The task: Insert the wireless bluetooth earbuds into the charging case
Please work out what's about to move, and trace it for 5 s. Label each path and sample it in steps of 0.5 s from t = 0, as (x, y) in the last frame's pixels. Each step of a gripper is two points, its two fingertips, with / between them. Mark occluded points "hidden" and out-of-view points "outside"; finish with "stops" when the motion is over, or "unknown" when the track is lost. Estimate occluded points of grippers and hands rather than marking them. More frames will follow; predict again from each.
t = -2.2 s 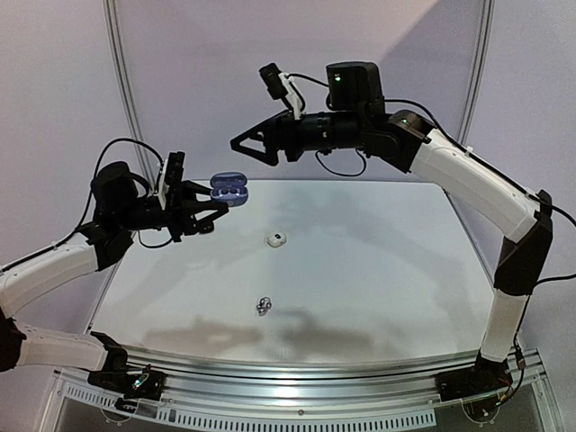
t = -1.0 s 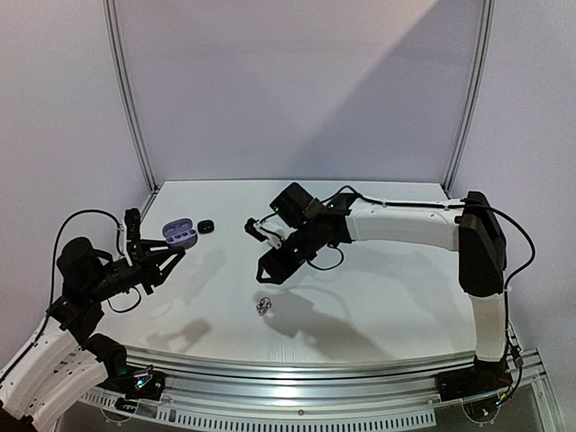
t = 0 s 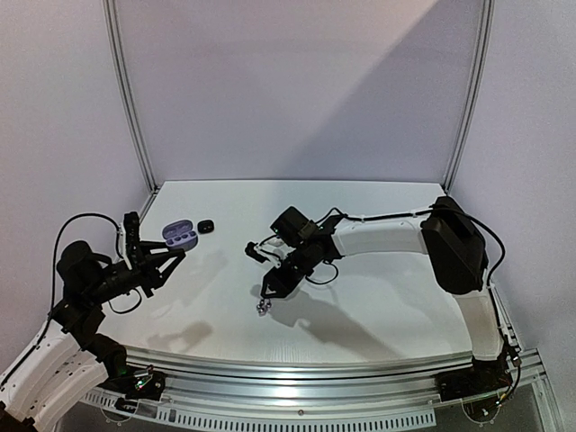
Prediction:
shiny purple earbud: (265, 303) (265, 304) (264, 304) (267, 304) (266, 306) (264, 308) (261, 309) (258, 307) (257, 307) (256, 306) (253, 304)
robot's right gripper: (264, 296)/(270, 289) (266, 297)/(271, 292) (265, 301)/(269, 296) (266, 297)/(270, 294) (268, 301)/(272, 297) (265, 306)/(271, 300) (261, 310)/(267, 304) (258, 308)/(263, 303) (257, 303)/(263, 298) (258, 306)/(265, 300) (255, 307)/(262, 302)

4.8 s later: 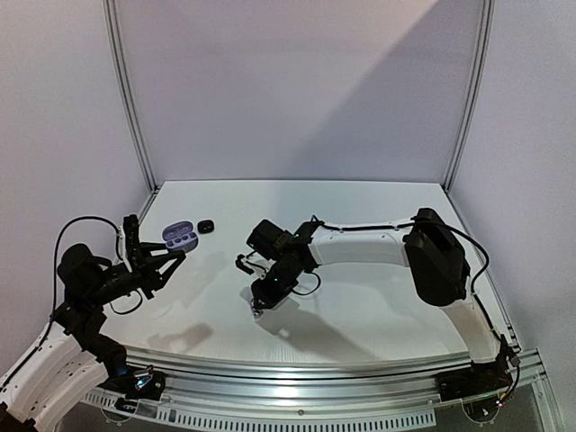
shiny purple earbud: (255, 305) (251, 303) (251, 303) (251, 303) (251, 303) (250, 304) (248, 306) (245, 307) (240, 314) (236, 321) (236, 323)
shiny purple earbud: (257, 312) (255, 311) (255, 311) (255, 311) (255, 311) (254, 312) (253, 314) (252, 315) (248, 320) (243, 328) (242, 331)
robot's right gripper: (257, 308)/(263, 303) (253, 305)/(260, 300) (249, 300)/(257, 293) (248, 307)/(250, 287) (251, 283)/(246, 266) (253, 296)/(247, 279) (253, 303)/(247, 287) (250, 311)/(243, 294) (244, 317)/(237, 303) (240, 324)/(236, 314) (251, 324)/(248, 312)

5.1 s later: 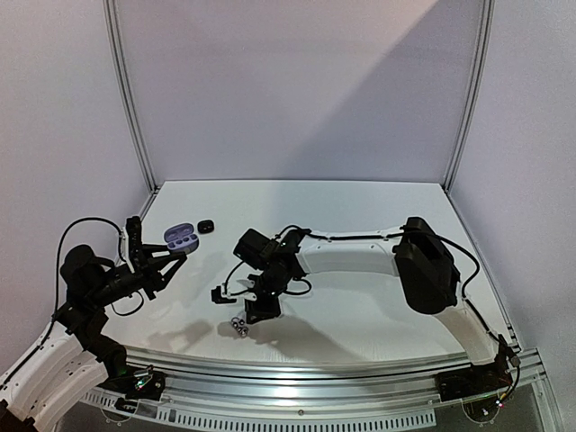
shiny purple earbud: (237, 323) (237, 323) hidden hidden hidden hidden (269, 323) stops
shiny purple earbud: (242, 331) (242, 331) hidden hidden hidden hidden hidden hidden (296, 324) stops
robot's right gripper: (250, 322)/(249, 311) (234, 312)/(249, 299) (223, 326)/(243, 316) (232, 333)/(247, 325) (242, 335)/(249, 330) (267, 336)/(272, 330) (276, 316)/(281, 310) (287, 335)/(297, 319) (287, 305)/(298, 294) (293, 308)/(305, 304) (295, 318)/(305, 315)

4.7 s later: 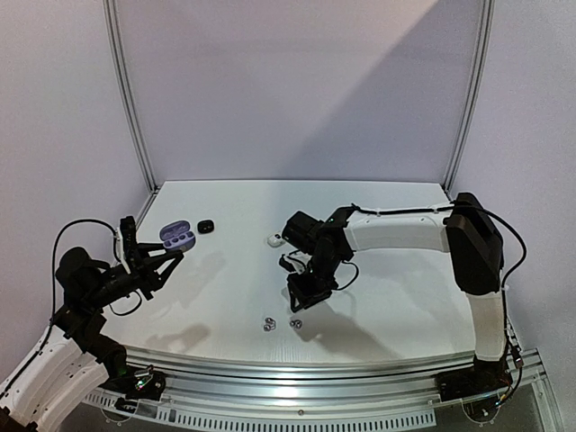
shiny purple earbud: (296, 324) (295, 325) (296, 330) (299, 334) (303, 336) (314, 338) hidden hidden hidden hidden hidden
robot's right gripper: (293, 311)/(303, 308) (295, 321)/(304, 318) (294, 328)/(301, 325) (296, 331)/(301, 329) (299, 331)/(300, 330) (293, 306)/(295, 305) (315, 332)/(323, 326) (313, 350)/(320, 339) (317, 350)/(321, 341) (317, 344)/(321, 335) (314, 336)/(318, 327)

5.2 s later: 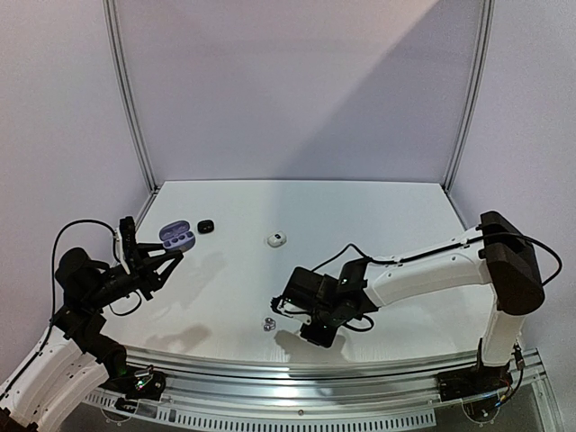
shiny purple earbud: hidden hidden hidden (316, 331) hidden hidden (326, 314) stops
robot's right gripper: (311, 333)/(314, 324) (307, 335)/(310, 324) (303, 329)/(307, 315) (299, 331)/(299, 331) (308, 338)/(308, 338) (317, 329)/(317, 329) (334, 320)/(334, 320) (336, 310)/(336, 310) (329, 297)/(347, 293) (323, 302)/(336, 303) (325, 311)/(336, 311)

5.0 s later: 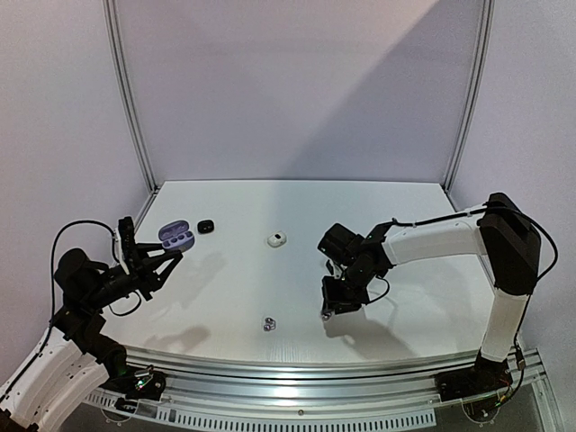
shiny purple earbud: (326, 314) (325, 315) (322, 316) (320, 317) (320, 318) (320, 319) (321, 319) (320, 320) (315, 322) (313, 324) (309, 308)
robot's right gripper: (324, 311)/(335, 311) (322, 311)/(329, 312) (323, 312)/(326, 312) (318, 313)/(326, 314) (314, 313)/(323, 313) (315, 311)/(324, 311) (316, 310)/(329, 308) (317, 317)/(328, 315) (313, 319)/(321, 318) (312, 320)/(315, 320) (314, 311)/(317, 311)

